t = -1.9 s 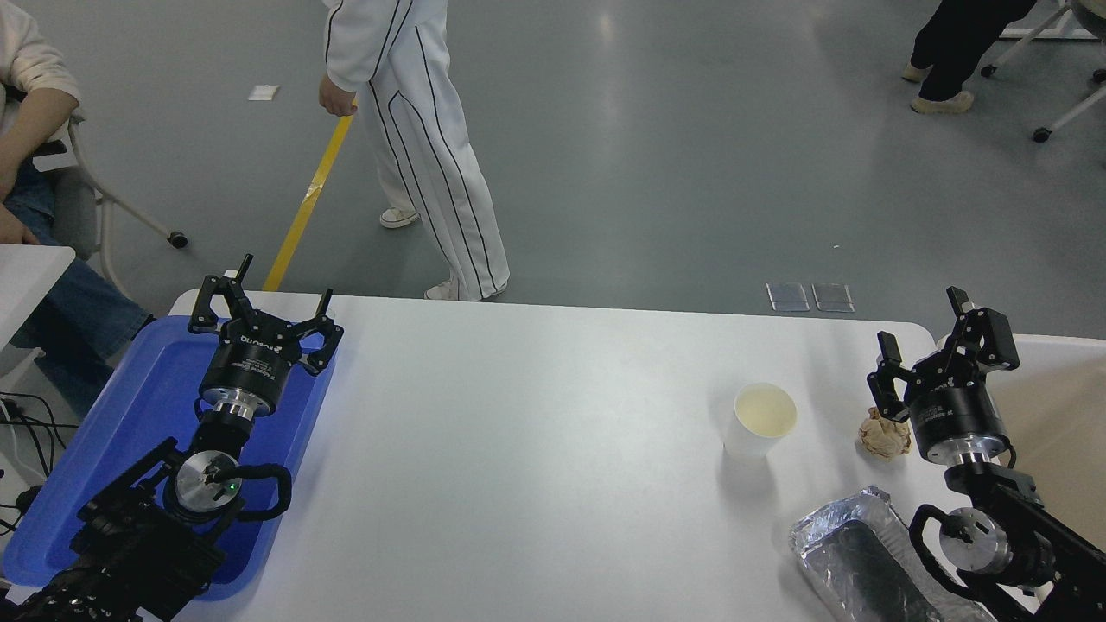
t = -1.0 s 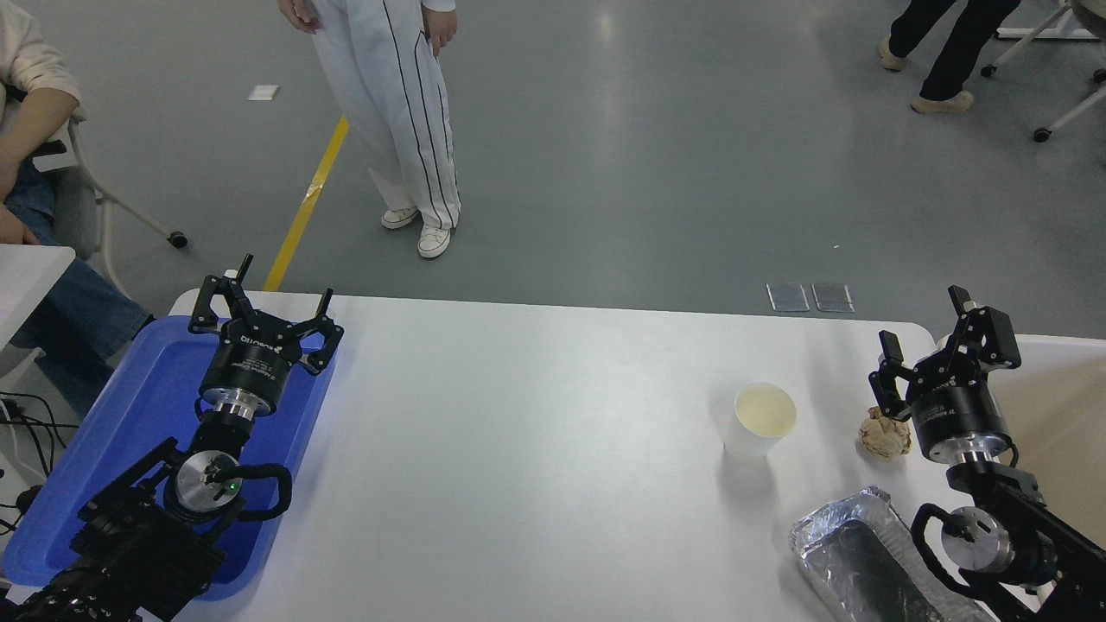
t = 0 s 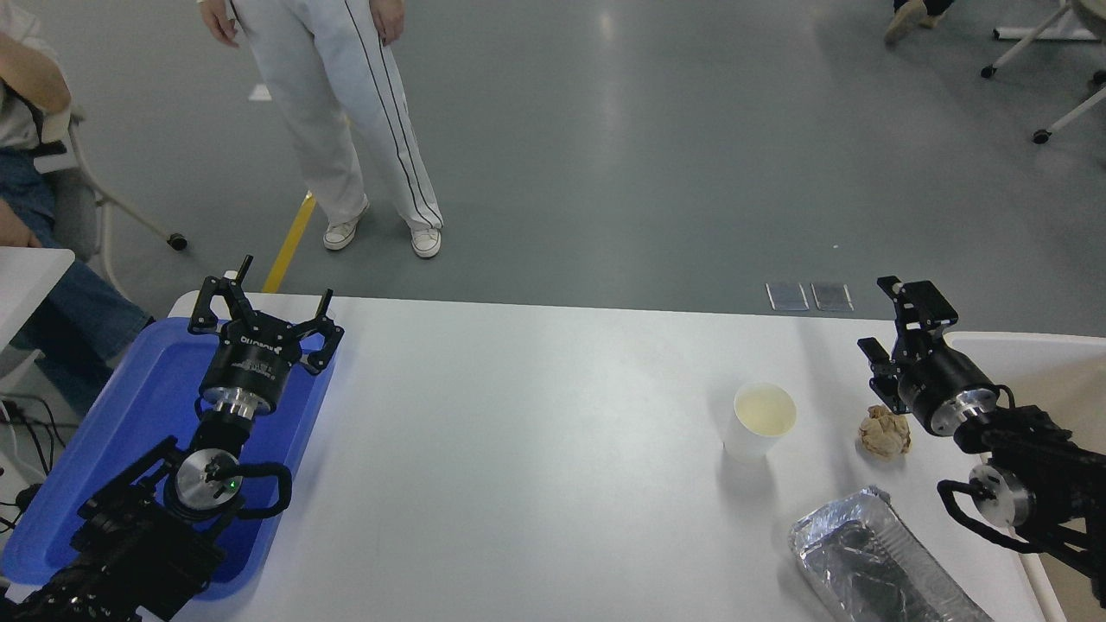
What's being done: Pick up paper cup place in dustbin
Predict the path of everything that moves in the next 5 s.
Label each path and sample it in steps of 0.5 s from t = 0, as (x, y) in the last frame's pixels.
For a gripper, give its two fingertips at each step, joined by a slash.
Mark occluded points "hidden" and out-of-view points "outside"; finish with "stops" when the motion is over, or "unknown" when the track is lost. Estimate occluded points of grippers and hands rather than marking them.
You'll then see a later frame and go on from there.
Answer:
robot's right gripper: (886, 280)/(867, 337) (815, 316)/(845, 364) (848, 367)/(914, 394) (869, 359)/(953, 359) (875, 317)/(963, 304) (873, 272)/(964, 250) (801, 235)/(888, 237) (813, 311)/(898, 302) (798, 331)/(865, 316) (781, 362)/(845, 350) (772, 398)/(832, 392)

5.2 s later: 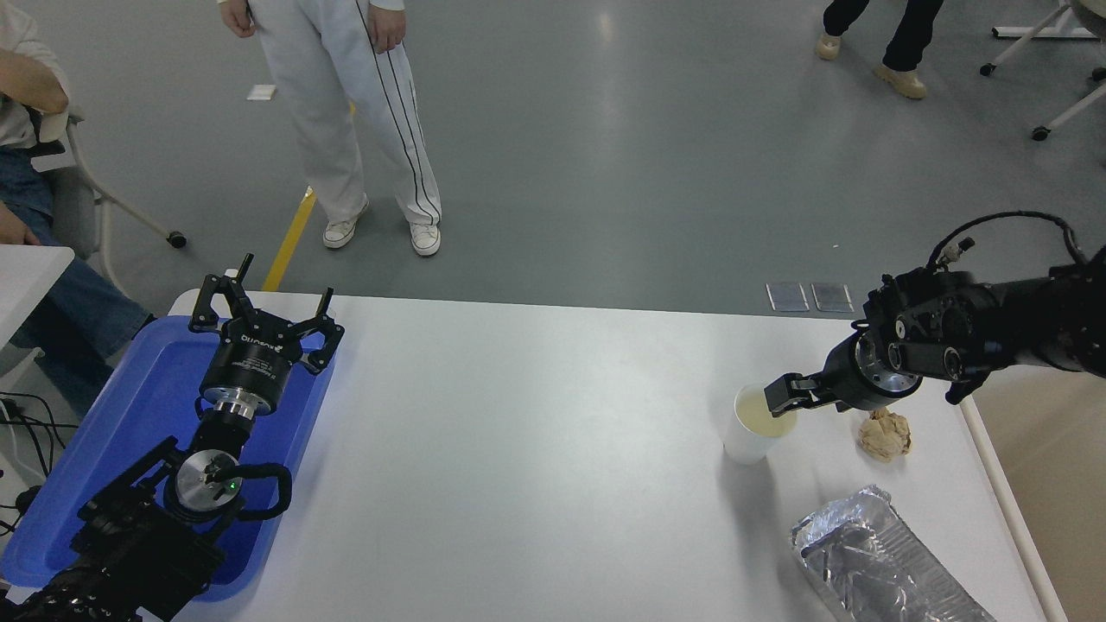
white paper cup: (759, 423) (759, 423) (757, 422) (759, 424) (807, 385) (874, 294) (933, 210) (970, 200) hidden hidden hidden
robot's right gripper: (776, 404)/(835, 400) (770, 413)/(817, 410) (778, 411)/(778, 411) (784, 418)/(784, 418) (829, 396)/(829, 396) (912, 275)/(912, 275) (968, 186)/(968, 186) (1097, 213)/(1097, 213) outside outside outside

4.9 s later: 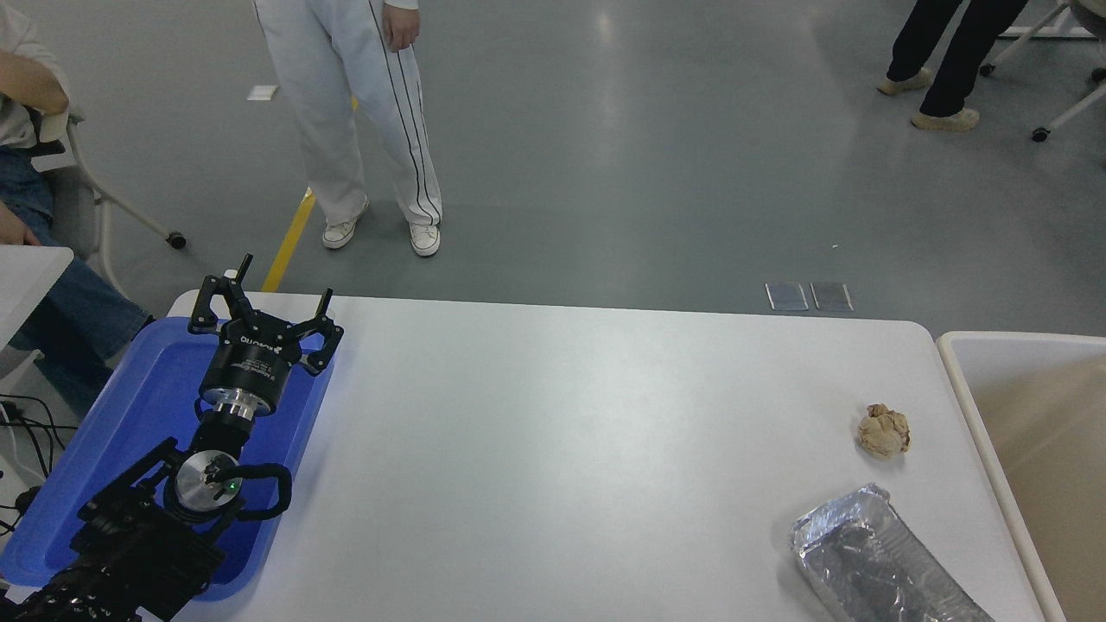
robot's right gripper: outside outside outside outside outside outside (1091, 490)/outside (1083, 414)/outside (990, 250)/(1096, 261) (838, 217)/(934, 202) (810, 238)/(902, 219)

